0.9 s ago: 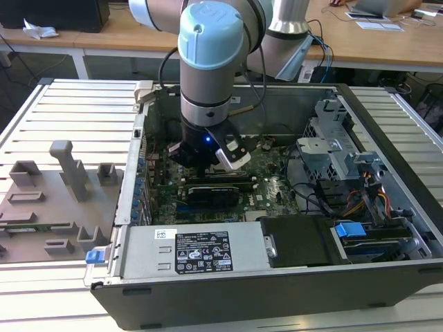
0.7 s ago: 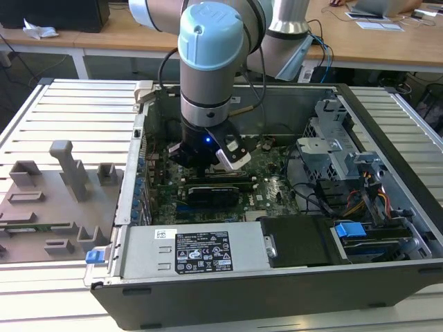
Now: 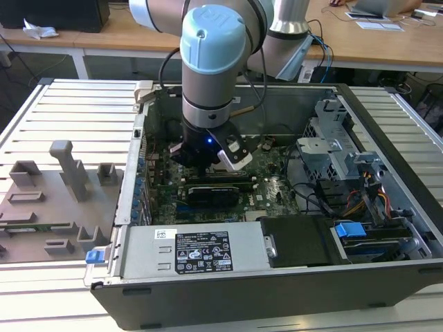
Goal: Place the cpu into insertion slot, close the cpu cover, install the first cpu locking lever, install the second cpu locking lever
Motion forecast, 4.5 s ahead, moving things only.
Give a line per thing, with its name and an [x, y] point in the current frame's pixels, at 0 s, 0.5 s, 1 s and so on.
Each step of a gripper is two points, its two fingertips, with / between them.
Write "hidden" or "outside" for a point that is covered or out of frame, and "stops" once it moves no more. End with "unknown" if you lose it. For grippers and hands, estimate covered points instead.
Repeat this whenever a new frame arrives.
gripper: [202, 173]/[202, 173] [204, 174]/[204, 174] [203, 176]/[203, 176] [207, 171]/[206, 171] [223, 168]/[222, 168] [223, 167]/[222, 167] [223, 166]/[222, 166] [223, 164]/[223, 164] [223, 159]/[223, 159] [224, 153]/[224, 154]

